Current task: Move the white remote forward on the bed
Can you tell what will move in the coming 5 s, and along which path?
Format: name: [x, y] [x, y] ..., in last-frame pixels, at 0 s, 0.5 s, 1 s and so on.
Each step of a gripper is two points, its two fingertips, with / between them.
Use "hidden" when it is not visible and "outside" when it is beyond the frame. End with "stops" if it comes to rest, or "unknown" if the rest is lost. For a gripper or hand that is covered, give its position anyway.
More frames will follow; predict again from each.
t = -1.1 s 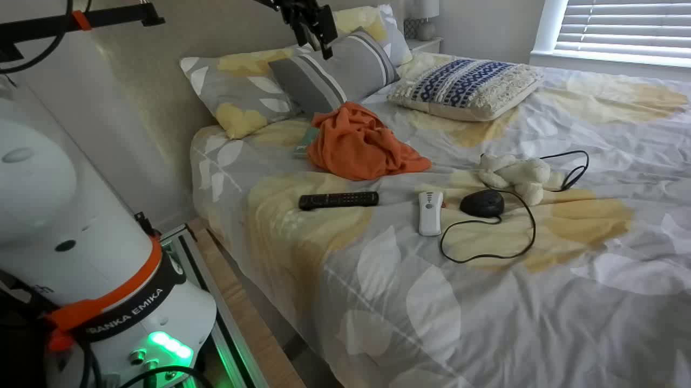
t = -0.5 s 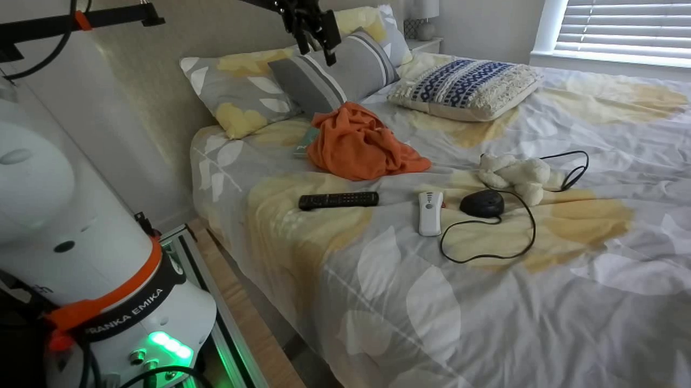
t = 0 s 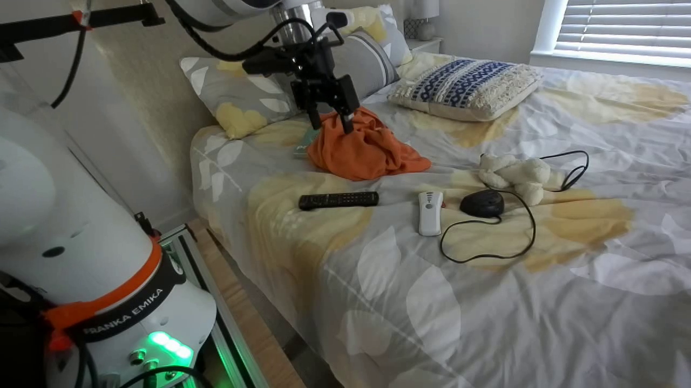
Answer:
white remote: [430, 213] [430, 213] [430, 213] [430, 213] [430, 213] [430, 213] [430, 213] [430, 213] [430, 213] [435, 195] [444, 163]
gripper: [349, 131]/[320, 128] [371, 146]/[338, 144] [379, 152]/[344, 150] [426, 180]/[384, 177] [440, 190]/[401, 186] [442, 202]/[404, 198] [446, 204]/[408, 201] [455, 206]/[417, 205] [448, 209]/[413, 207] [441, 211]/[421, 210] [453, 168]/[433, 170]

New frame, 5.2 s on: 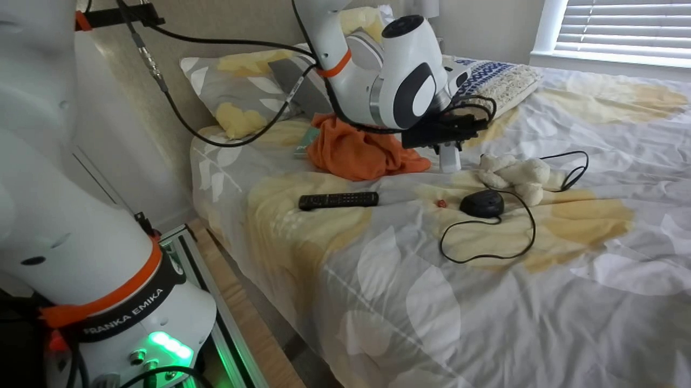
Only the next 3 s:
white remote: [448, 151] [463, 147] [469, 146] [458, 144] [450, 147] [448, 155] [447, 163]
gripper: [458, 149]/[438, 152] [471, 142]/[452, 148] [477, 145]/[460, 152] [472, 142]/[456, 150] [450, 145]/[437, 154] [454, 156]/[442, 168] [460, 135]/[438, 152]

